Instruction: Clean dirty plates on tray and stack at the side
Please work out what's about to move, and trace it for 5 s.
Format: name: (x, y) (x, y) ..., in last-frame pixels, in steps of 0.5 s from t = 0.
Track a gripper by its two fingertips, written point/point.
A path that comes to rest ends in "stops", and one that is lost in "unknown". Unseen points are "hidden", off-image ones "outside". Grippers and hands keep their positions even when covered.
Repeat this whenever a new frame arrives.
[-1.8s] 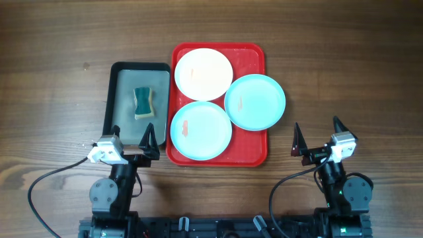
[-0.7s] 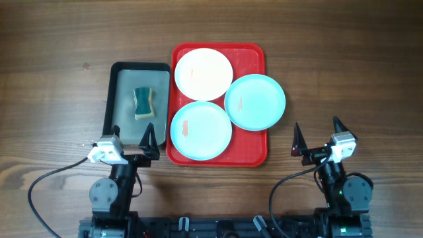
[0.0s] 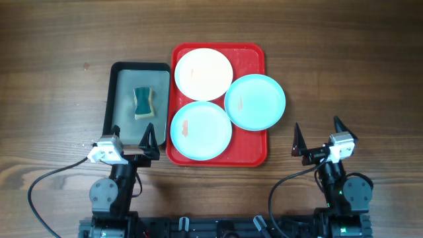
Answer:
robot's left gripper: (119, 126)/(150, 125) (119, 126)/(150, 125) (118, 125)/(149, 124) (105, 107)/(141, 102) (124, 91)/(157, 84) (136, 95)/(154, 91) (129, 100)/(150, 93) stops
robot's right gripper: (297, 124)/(333, 117) (301, 121)/(328, 120) (295, 123)/(324, 119) (286, 100)/(316, 99) (273, 96)/(294, 100) (234, 113)/(260, 110) (235, 120)/(249, 120) (223, 134)/(237, 134) (227, 134)/(234, 135) stops

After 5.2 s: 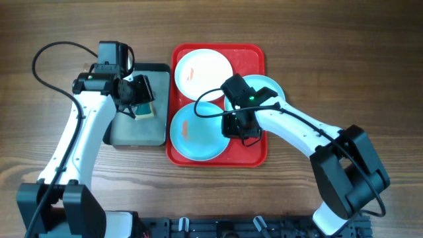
green and yellow sponge: (143, 102) (143, 102) (143, 102) (143, 102) (143, 102) (143, 102) (143, 101) (138, 95) stops
robot's left gripper: (131, 98)/(150, 92) (131, 99)/(151, 93) (129, 99)/(148, 93) (131, 98)/(148, 92) (133, 103)/(152, 99) (137, 102)/(151, 100) (143, 101)/(146, 101) (138, 91)/(138, 91) (136, 96)/(136, 96) stops

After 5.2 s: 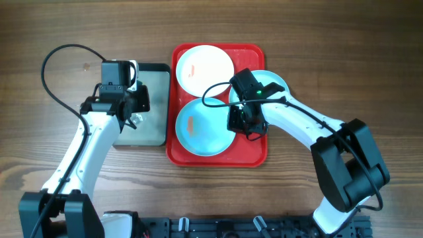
green and yellow sponge: (138, 97) (141, 98) (141, 96) (138, 93) (136, 92) (134, 94) (134, 98) (137, 100) (139, 96) (151, 96) (170, 107)
robot's left gripper: (137, 96)/(137, 96) (142, 97)/(142, 97) (142, 93)/(142, 93) (139, 91)/(139, 91) (140, 94)/(140, 94) (137, 96)/(137, 96) (131, 97)/(131, 97) (139, 100)/(139, 100) (141, 95)/(142, 95) (156, 97)/(156, 97) (173, 107)/(173, 107)

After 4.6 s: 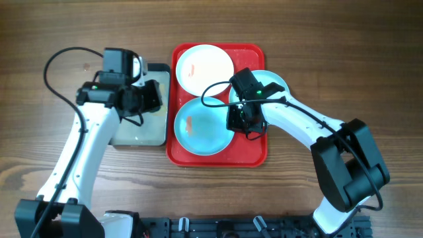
green and yellow sponge: (155, 98) (173, 110) (184, 118) (185, 119) (187, 120) (187, 120) (188, 120) (187, 122) (186, 124) (187, 125) (189, 125)
robot's left gripper: (158, 99)/(159, 99) (176, 109)/(176, 109) (186, 117)/(186, 117) (188, 119)/(188, 119) (189, 120)/(189, 120) (190, 121)/(190, 121) (189, 120)/(190, 120) (188, 122)/(189, 122) (186, 125)/(186, 125) stops

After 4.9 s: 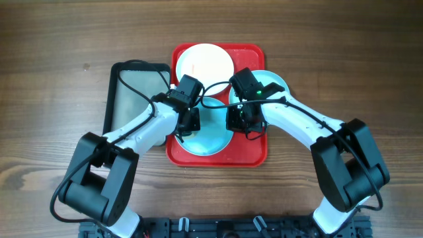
green and yellow sponge: (188, 125) (193, 126) (198, 127) (200, 126) (196, 123) (194, 124) (192, 122) (191, 120) (191, 119) (192, 118) (204, 123)
robot's left gripper: (186, 125)/(186, 125) (191, 125)/(191, 125) (202, 130)/(202, 130) (206, 131)/(206, 131) (194, 122)/(194, 122) (190, 121)/(195, 122) (191, 125)/(191, 125) (187, 117)/(187, 117) (188, 119)/(188, 119) (193, 118)/(193, 118) (207, 123)/(208, 123)

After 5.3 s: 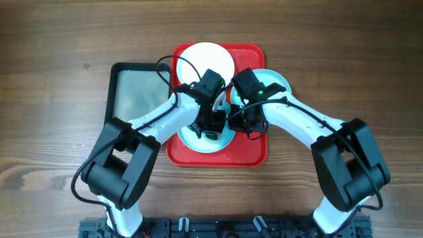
light blue plate with orange smear: (206, 124) (205, 125) (204, 125) (204, 125) (204, 125) (204, 125) (204, 125) (202, 125) (190, 111) (168, 93) (150, 78)
green and yellow sponge: (211, 126) (199, 123) (194, 122) (194, 120) (194, 117) hidden hidden (116, 78) (112, 78) (109, 79) (106, 79)
robot's left gripper: (218, 131)/(218, 131) (200, 119)/(200, 119) (194, 123)/(194, 123) (213, 134)/(213, 134) (196, 115)/(197, 115) (128, 83)/(128, 83) (129, 84)/(129, 84) (122, 84)/(122, 84) (116, 87)/(117, 87) (114, 85)/(114, 85) (113, 86)/(113, 86)
robot's right gripper: (235, 128)/(235, 128) (234, 128)/(234, 128) (233, 128)/(234, 128) (234, 128)/(234, 128) (233, 127)/(235, 128) (234, 128)/(234, 128) (233, 127)/(233, 127) (232, 124)/(232, 124) (238, 109)/(238, 109) (217, 85)/(217, 85) (177, 69)/(177, 69)

